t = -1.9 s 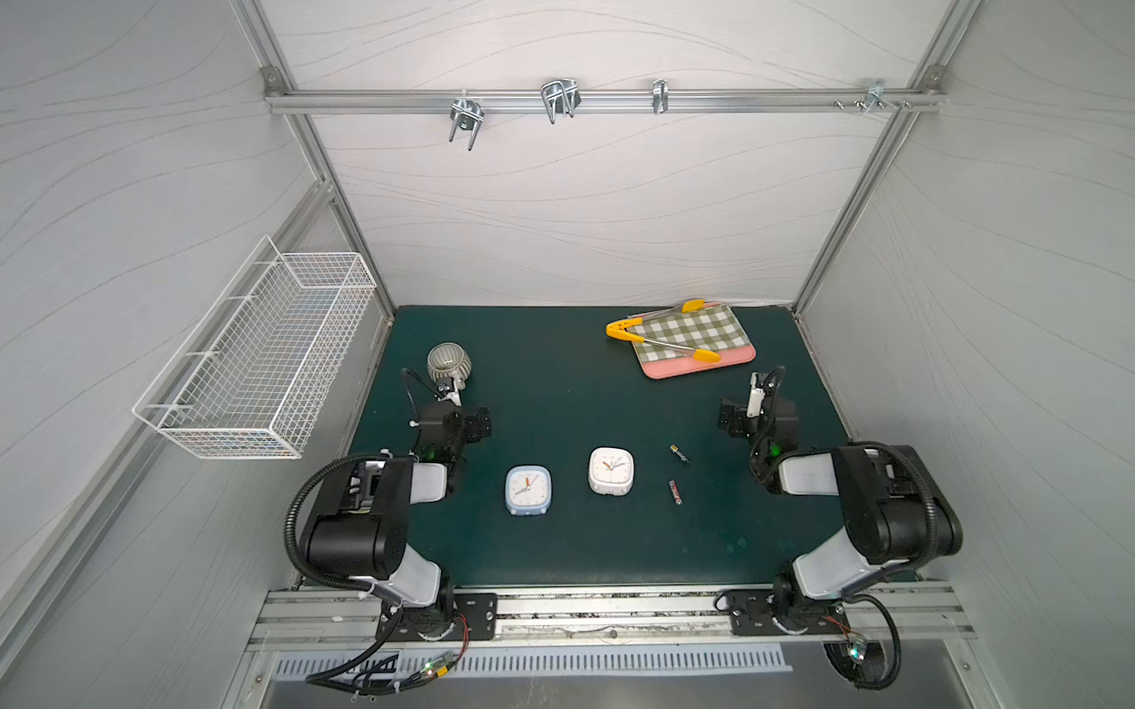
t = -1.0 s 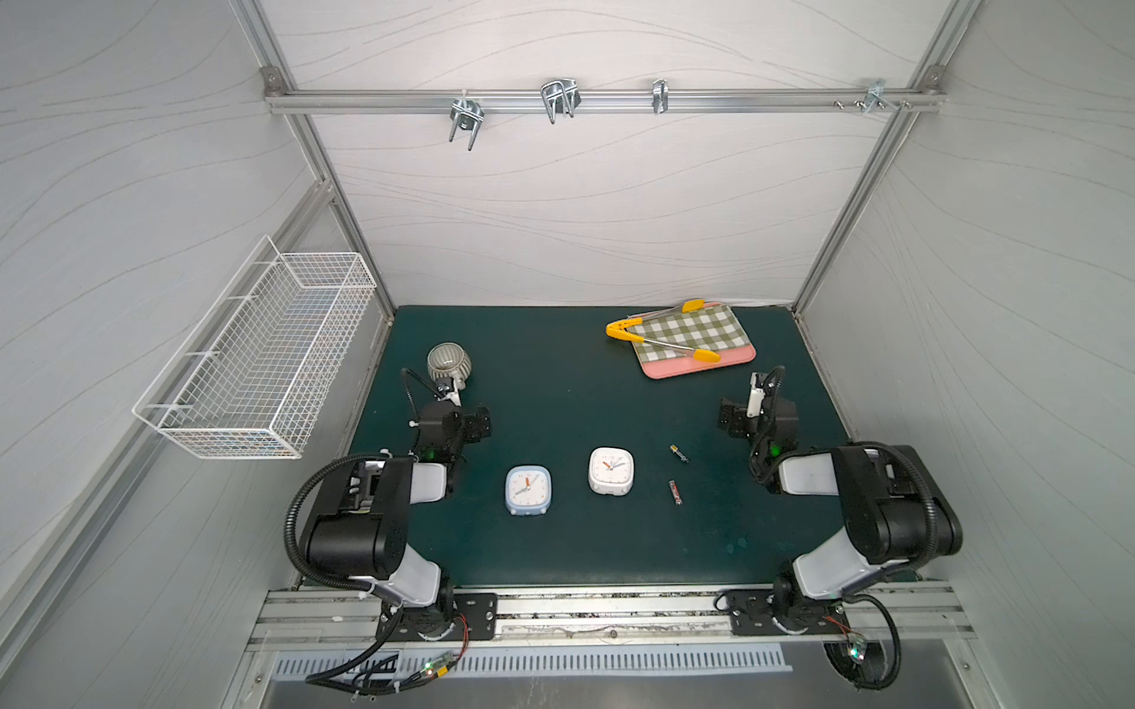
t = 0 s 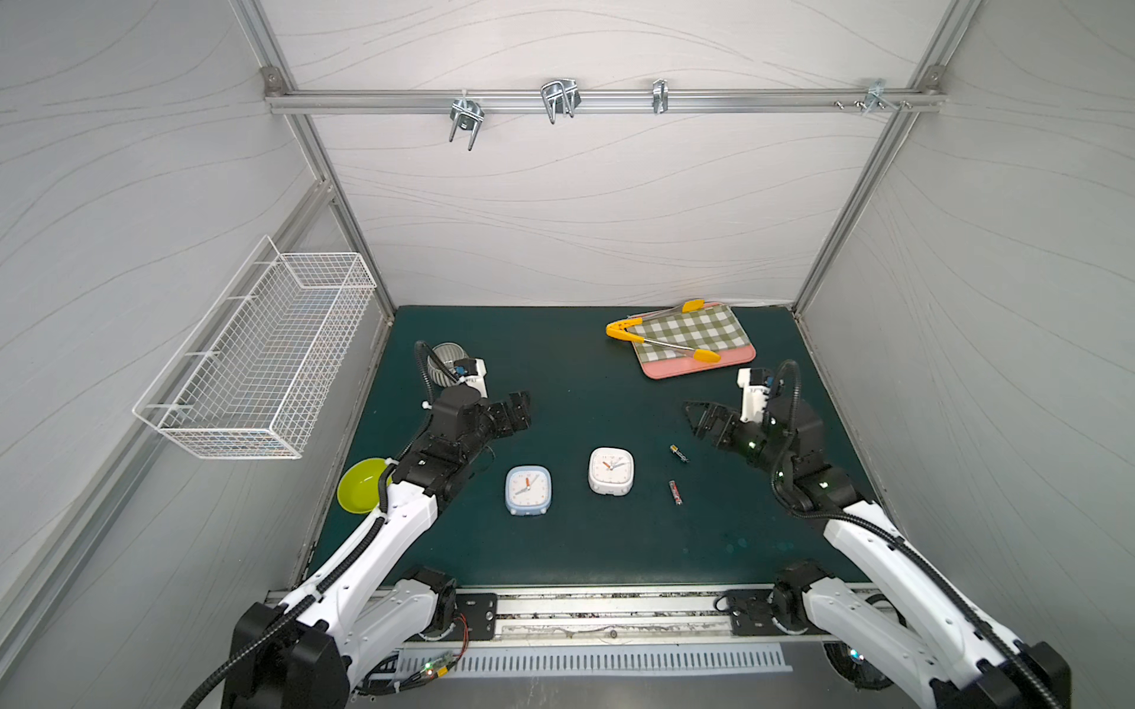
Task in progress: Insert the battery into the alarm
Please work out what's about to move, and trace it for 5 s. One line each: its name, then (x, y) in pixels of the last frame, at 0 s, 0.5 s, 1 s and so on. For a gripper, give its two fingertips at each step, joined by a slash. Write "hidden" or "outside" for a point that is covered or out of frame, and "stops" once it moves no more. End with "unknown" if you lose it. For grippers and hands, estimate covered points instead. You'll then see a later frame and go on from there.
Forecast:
white alarm clock: (610, 471) (610, 471) (610, 471) (603, 470) (599, 468) (599, 466) (595, 463) (599, 458) (617, 437) hidden (630, 427)
left gripper: (530, 422)/(527, 395) (563, 443)/(564, 421) (589, 454)/(591, 435) (590, 454)/(594, 434) (589, 454)/(592, 437) (585, 464)/(591, 448) (587, 462)/(592, 446) (585, 454)/(590, 435) (568, 438)/(573, 417) (539, 423)/(535, 399) (523, 421)/(513, 398)
right gripper: (693, 432)/(685, 404) (643, 467)/(645, 451) (617, 473)/(625, 465) (610, 470)/(619, 468) (610, 468)/(617, 471) (610, 466)/(617, 471) (605, 462)/(613, 467) (608, 456)/(617, 463) (627, 436)/(634, 444) (625, 431)/(631, 428) (626, 437)/(627, 425)

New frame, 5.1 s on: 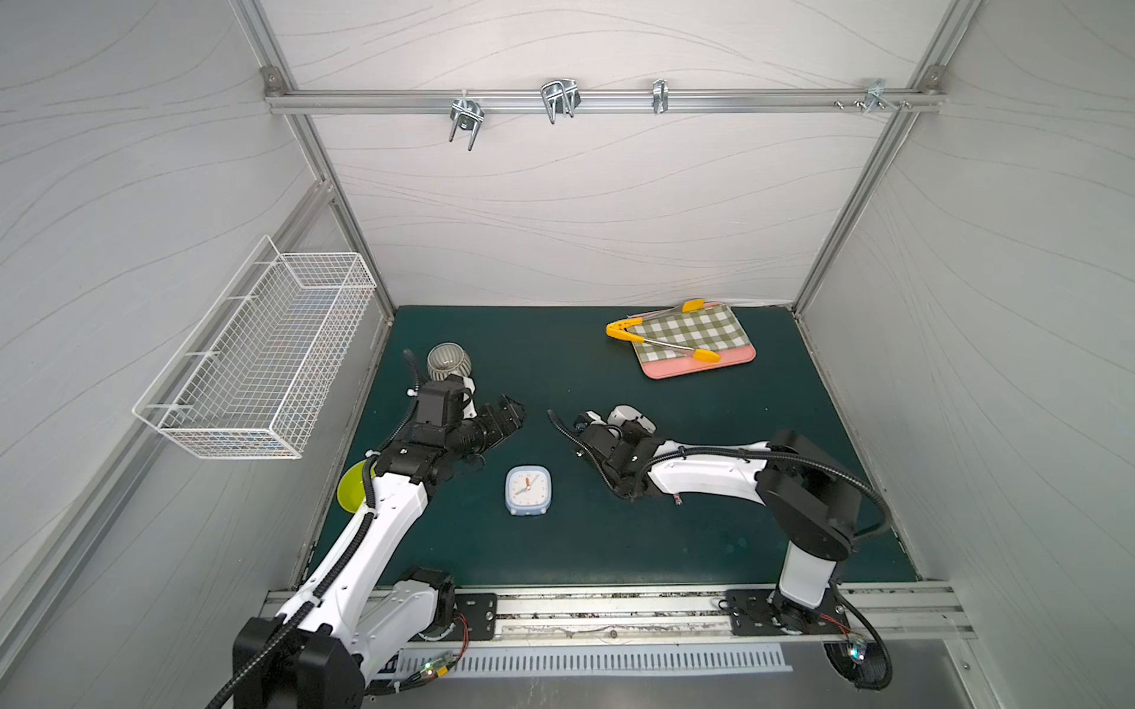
white alarm clock: (630, 427) (628, 429) (626, 433) (624, 434) (624, 434) (621, 438) (618, 442) stops
left gripper: (521, 422)/(511, 399) (522, 422)/(511, 401) (528, 420)/(519, 399) (595, 393)/(591, 377) (611, 412)/(617, 401) (609, 422)/(615, 413) (604, 431)/(609, 424) (598, 440)/(602, 435) stops
right gripper: (628, 438)/(628, 425) (629, 438)/(628, 422) (642, 444)/(635, 421) (666, 430)/(662, 415) (653, 440)/(647, 426) (645, 439)/(640, 428) (639, 437)/(634, 428) (632, 435)/(629, 429) stops

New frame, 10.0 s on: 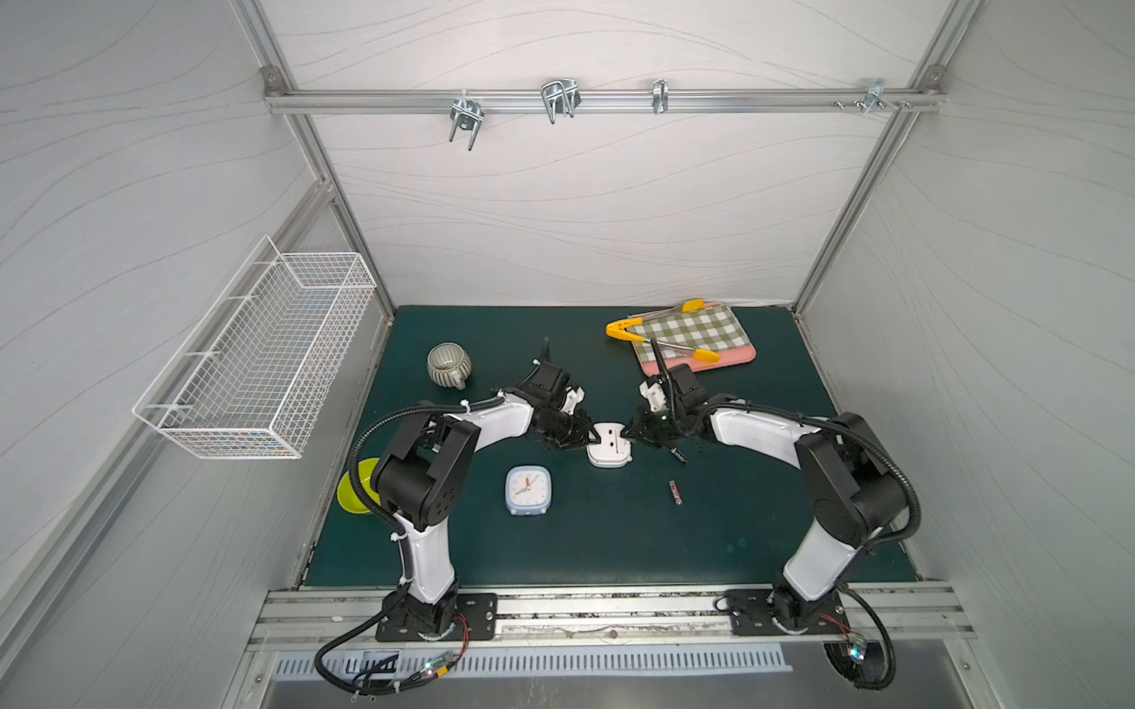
white battery cover: (622, 441) (623, 439) (624, 432) (649, 431) (661, 432) (661, 432) (661, 432) hidden hidden hidden hidden
dark AA battery: (677, 454) (677, 454) (677, 454) (677, 454) (677, 454) (677, 454) (677, 454) (677, 454) (675, 456) (656, 452) (625, 441)
right gripper: (624, 438)/(621, 432) (627, 436)/(624, 432) (631, 433)/(629, 428) (655, 431)/(653, 426) (670, 432)/(666, 421) (673, 437)/(668, 428) (671, 454)/(670, 446) (672, 457)/(681, 452) (671, 457)/(677, 454) (653, 451)/(659, 448) (623, 443)/(627, 436)

